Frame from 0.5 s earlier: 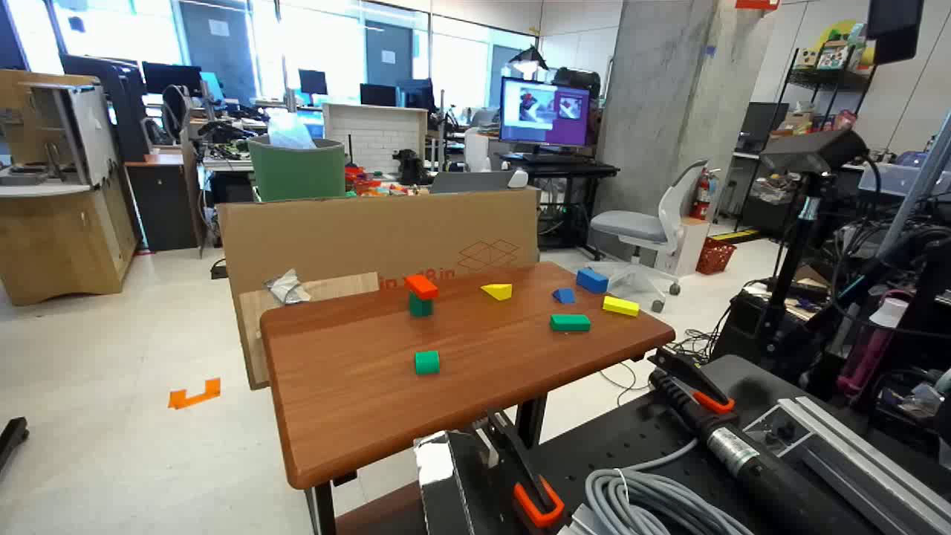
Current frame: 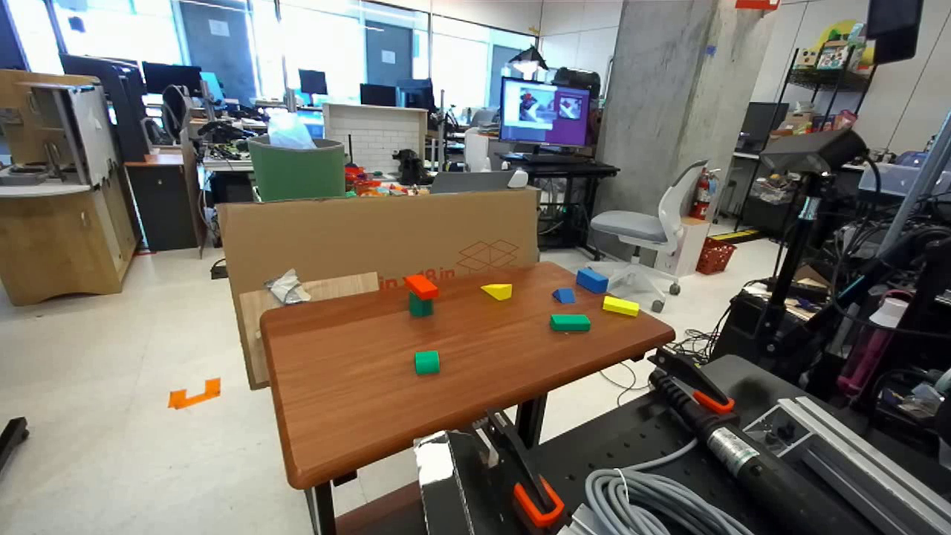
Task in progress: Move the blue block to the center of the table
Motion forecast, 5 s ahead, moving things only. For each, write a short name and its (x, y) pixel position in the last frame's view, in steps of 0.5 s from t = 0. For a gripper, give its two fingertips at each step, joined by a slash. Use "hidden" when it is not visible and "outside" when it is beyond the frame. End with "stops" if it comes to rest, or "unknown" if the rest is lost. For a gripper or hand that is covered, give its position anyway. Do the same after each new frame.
gripper: (899, 57)/(898, 34) (884, 61)/(879, 40) (800, 72)/(783, 64) (712, 89)/(694, 94) (655, 103)/(633, 102) (634, 113)/(611, 115) (619, 126)/(591, 126) (636, 138)/(607, 140) (648, 168)/(616, 170) (647, 195)/(612, 199) (644, 220)/(608, 225)

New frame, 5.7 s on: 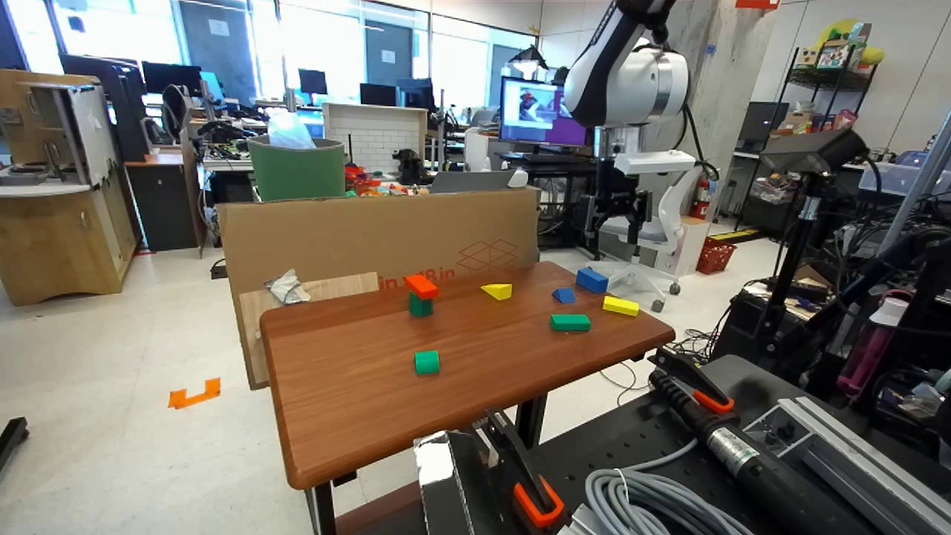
blue rectangular block: (591, 279) (591, 279) (585, 274) (578, 268) (566, 257) (539, 247) (521, 292) (528, 313) (529, 325) stops
gripper: (632, 244)/(596, 251) (622, 266)/(588, 275) (617, 275)/(592, 284) (594, 275)/(582, 279) (575, 246)/(564, 249) (546, 238)/(535, 243) (530, 285)/(519, 292) (537, 305)/(526, 314) (537, 314)/(527, 324) (531, 314)/(513, 326) (545, 224)/(510, 236)

